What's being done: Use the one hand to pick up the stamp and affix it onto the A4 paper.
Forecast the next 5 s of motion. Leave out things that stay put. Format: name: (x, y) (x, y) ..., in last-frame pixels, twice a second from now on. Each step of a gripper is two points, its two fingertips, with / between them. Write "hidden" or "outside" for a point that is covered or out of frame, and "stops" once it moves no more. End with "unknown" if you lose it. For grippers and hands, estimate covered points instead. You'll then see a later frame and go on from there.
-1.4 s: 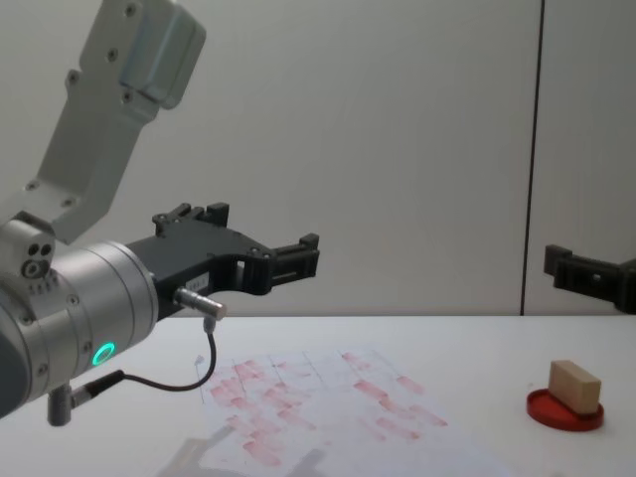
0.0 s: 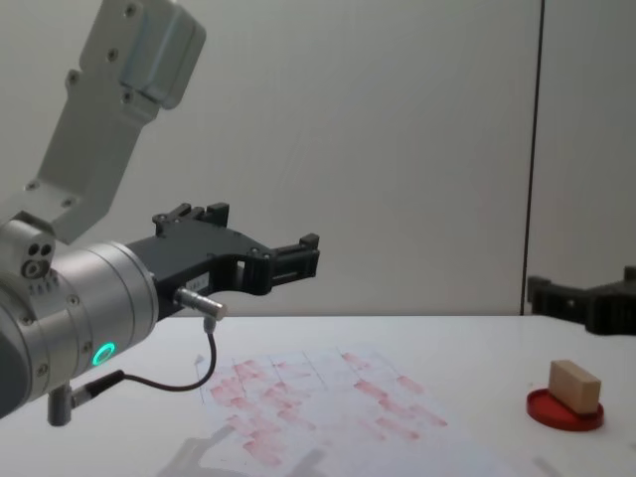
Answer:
wooden block stamp: (574, 388) (574, 388) (574, 388) (574, 388) (574, 388) (572, 387) (569, 386) (566, 385) (543, 299) (503, 235) (451, 300)
robot's right gripper: (528, 290)/(618, 279) (533, 323)/(624, 315) (538, 340)/(626, 331) (537, 360)/(619, 350) (556, 372)/(605, 366) (571, 381)/(590, 378) (563, 398)/(582, 395) (553, 399)/(571, 395) (530, 313)/(549, 309) (491, 248)/(509, 243) (441, 311)/(459, 306)

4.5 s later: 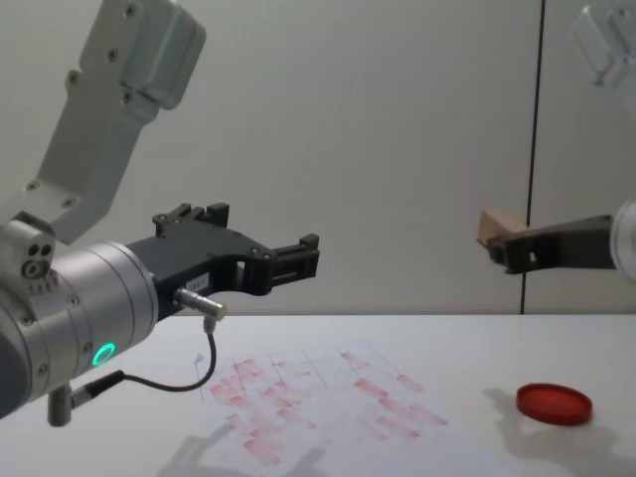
wooden block stamp: (503, 235) (451, 300) (424, 364) (409, 406) (412, 410) (419, 376) (443, 295) (517, 242) (591, 288) (577, 324) (565, 358)
robot's right gripper: (491, 248)/(509, 243) (441, 311)/(459, 306) (402, 399)/(419, 394) (399, 435)/(415, 429) (401, 448)/(418, 442) (408, 418)/(425, 412) (423, 305)/(441, 300) (504, 249)/(523, 244) (588, 312)/(609, 308) (576, 359)/(595, 357) (548, 370)/(569, 368)

